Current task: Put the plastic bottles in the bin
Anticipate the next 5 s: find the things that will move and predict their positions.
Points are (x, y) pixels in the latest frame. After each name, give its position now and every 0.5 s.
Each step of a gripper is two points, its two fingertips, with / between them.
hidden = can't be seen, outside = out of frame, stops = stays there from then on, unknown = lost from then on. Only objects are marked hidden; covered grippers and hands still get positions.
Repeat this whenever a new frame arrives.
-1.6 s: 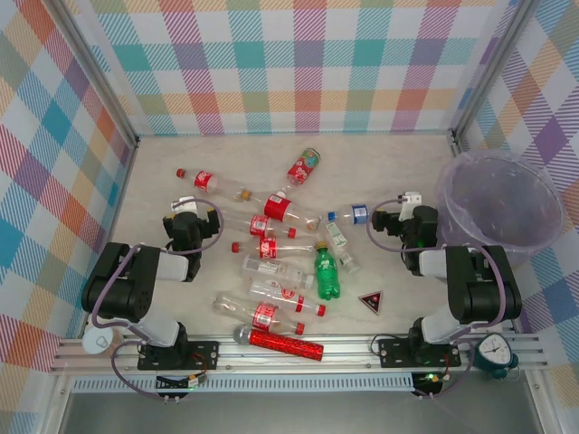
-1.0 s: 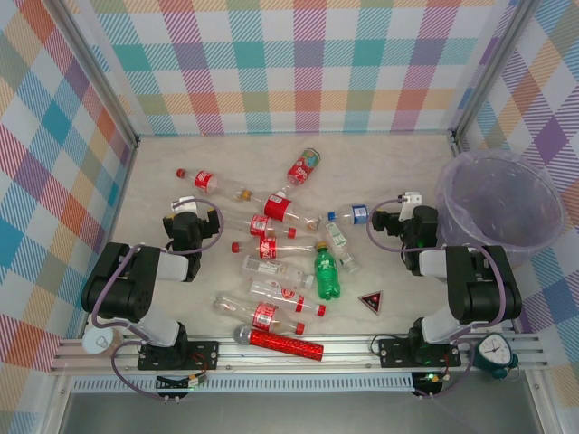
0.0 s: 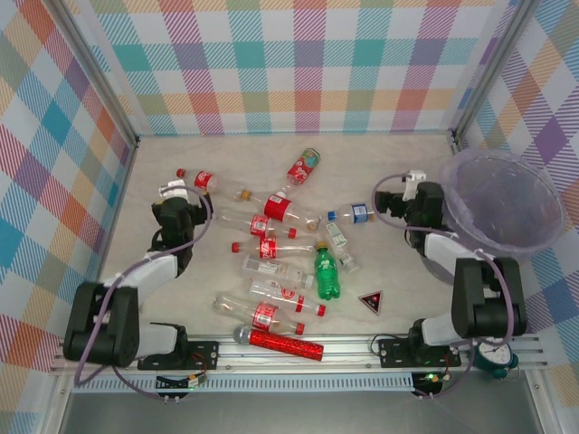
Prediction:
grey bin with purple liner: (496, 213) (495, 213) (494, 213) (493, 213) (493, 213) (492, 214) (492, 215) (489, 215) (477, 216) (465, 217) (426, 205)
small bottle with blue label: (354, 214) (354, 214) (354, 214) (353, 214) (353, 212) (353, 209) (353, 206) (353, 204) (353, 204) (353, 204) (348, 199)
robot's left gripper: (168, 201)/(201, 195) (166, 180)/(199, 168) (193, 189)/(225, 181) (198, 186)/(229, 182) (191, 181)/(225, 178) (190, 180)/(224, 177) (188, 177)/(222, 174) (192, 177)/(226, 175) (191, 176)/(225, 173) (198, 188)/(230, 182) (199, 230)/(229, 219)
robot's right gripper: (382, 193)/(412, 192) (353, 205)/(380, 202) (332, 245)/(357, 239) (326, 241)/(350, 235) (326, 242)/(347, 237) (331, 233)/(349, 230) (350, 177)/(369, 173) (463, 133)/(488, 135) (471, 189)/(492, 194) (436, 209)/(453, 215) (389, 196)/(404, 200)

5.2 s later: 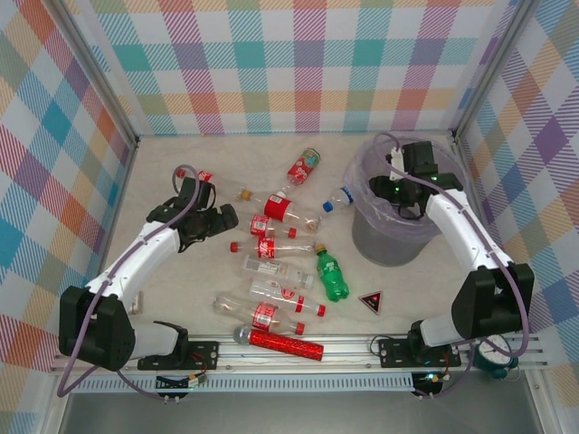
red-capped cola bottle: (212, 184) (212, 184) (212, 184) (212, 184) (212, 183) (213, 179) (213, 175) (236, 177) (274, 185) (310, 198) (313, 187)
small bottle with blue label: (345, 195) (334, 190) stops
robot's left gripper: (199, 232)/(230, 220) (210, 229)/(241, 219) (206, 228)/(237, 215) (199, 196)/(220, 176) (202, 196)/(217, 172) (206, 196)/(216, 176) (210, 187)/(216, 174) (206, 152)/(213, 141) (272, 194)/(283, 193) (306, 199)/(316, 203) (310, 185)/(320, 188)
robot's right gripper: (370, 192)/(385, 194) (376, 188)/(396, 188) (376, 186)/(400, 186) (390, 165)/(417, 165) (388, 170)/(414, 168) (379, 182)/(402, 180) (381, 193)/(403, 191) (374, 185)/(392, 183) (326, 156)/(344, 154) (305, 159)/(325, 161) (306, 163)/(322, 166)

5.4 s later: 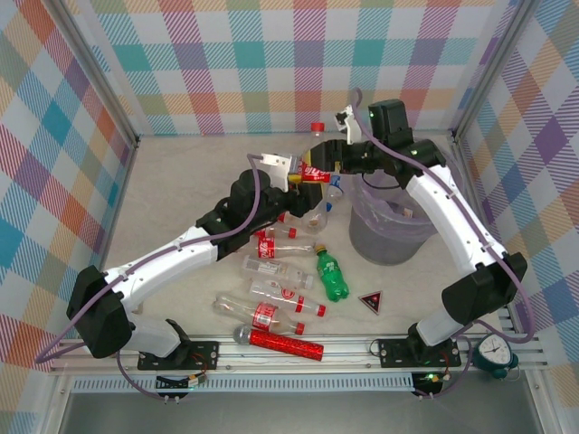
red-capped cola bottle: (316, 177) (315, 156) (379, 114) (417, 167) (399, 189) (394, 197) stops
robot's left gripper: (309, 180)/(322, 184) (279, 177)/(310, 183) (233, 223)/(263, 213) (241, 229)/(268, 218) (242, 222)/(269, 212) (246, 213)/(274, 203) (266, 181)/(295, 178) (278, 162)/(304, 166) (284, 178)/(309, 184) (290, 189)/(307, 194) (294, 191)/(308, 195)
robot's right gripper: (307, 161)/(320, 162) (308, 139)/(321, 138) (368, 97)/(387, 94) (410, 153)/(430, 154) (388, 182)/(406, 184) (382, 182)/(408, 184) (392, 170)/(421, 170) (392, 182)/(420, 183) (392, 186)/(420, 187) (393, 196)/(427, 197) (390, 196)/(422, 197)

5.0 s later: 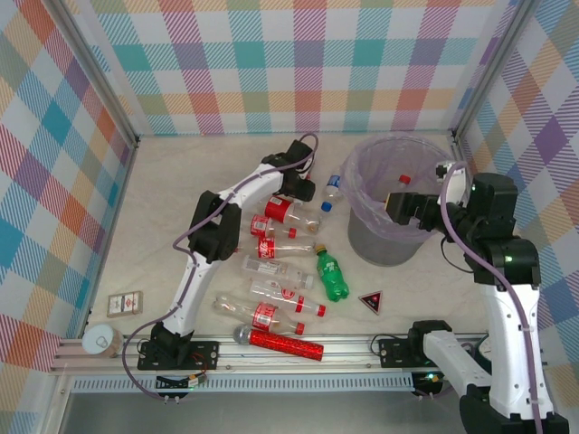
bottle with red and green label: (299, 170) (295, 146) (287, 150) (300, 152) (306, 151) (316, 152) (352, 152) (389, 152) (403, 164) (387, 189) (385, 194)
robot's left gripper: (294, 191)/(308, 195) (291, 168)/(305, 172) (282, 174)/(297, 177) (297, 178)/(309, 183) (302, 179)/(314, 186) (303, 180)/(315, 186) (285, 177)/(313, 186) (255, 218)/(281, 210) (238, 228)/(263, 217) (213, 247)/(237, 237) (201, 269)/(230, 256)
robot's right gripper: (390, 196)/(423, 197) (387, 169)/(415, 171) (343, 144)/(363, 146) (314, 145)/(334, 149) (302, 139)/(320, 144) (304, 139)/(316, 142) (312, 112)/(324, 112) (402, 90)/(421, 88) (394, 166)/(412, 167) (378, 183)/(397, 187) (374, 178)/(401, 182)

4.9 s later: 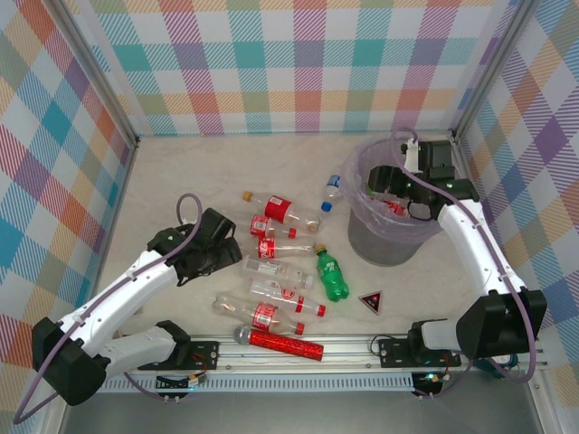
red-capped cola bottle: (257, 315) (257, 315) (257, 315) (257, 315) (258, 315) (255, 297) (233, 259) (261, 196) (287, 181) (297, 179) (305, 182)
robot's left gripper: (202, 265)/(231, 253) (210, 293)/(231, 273) (217, 316)/(235, 295) (228, 317)/(242, 297) (236, 314)/(247, 298) (233, 293)/(242, 279) (208, 255)/(216, 241) (243, 176)/(254, 168) (288, 155)/(297, 159) (305, 158)/(313, 167) (311, 161)/(318, 170)
robot's right gripper: (373, 178)/(400, 183) (379, 175)/(407, 180) (382, 176)/(410, 181) (382, 178)/(409, 183) (382, 178)/(410, 183) (382, 174)/(409, 178) (385, 164)/(414, 167) (384, 147)/(412, 146) (345, 159)/(363, 157) (315, 166)/(330, 160) (302, 161)/(314, 154)

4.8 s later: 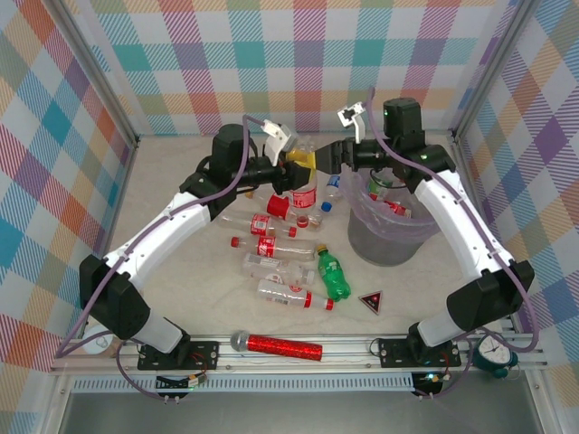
grey bin with purple liner: (398, 197) (398, 197) (398, 197) (400, 197) (404, 198) (409, 199) stops
small clear bottle with white label: (399, 211) (399, 211) (399, 211) (401, 211) (406, 212) (411, 213) (413, 213) hidden hidden hidden hidden
red-capped cola bottle: (393, 199) (393, 199) (393, 199) (395, 200) (401, 201) (407, 203) stops
bottle with red and green label: (386, 193) (386, 193) (386, 193) (388, 194) (393, 194) stops
red-capped cola bottle: (303, 181) (308, 184) (308, 183) (325, 176) (365, 161) (405, 146) (426, 166) (420, 193) (412, 200) stops
robot's left gripper: (308, 159)/(315, 169) (313, 162)/(320, 171) (313, 161)/(319, 170) (301, 164)/(317, 185) (262, 188)/(287, 190) (241, 216)/(268, 206) (241, 247)/(263, 231) (239, 261)/(260, 243) (235, 271)/(255, 252) (234, 264)/(256, 245) (235, 226)/(260, 214)
robot's right gripper: (308, 159)/(321, 154) (299, 161)/(309, 154) (299, 159)/(307, 153) (301, 149)/(310, 143) (356, 97)/(373, 93) (415, 88)/(435, 88) (421, 133)/(441, 136) (417, 176)/(435, 181) (408, 179)/(431, 187) (407, 168)/(439, 178) (406, 166)/(440, 174)

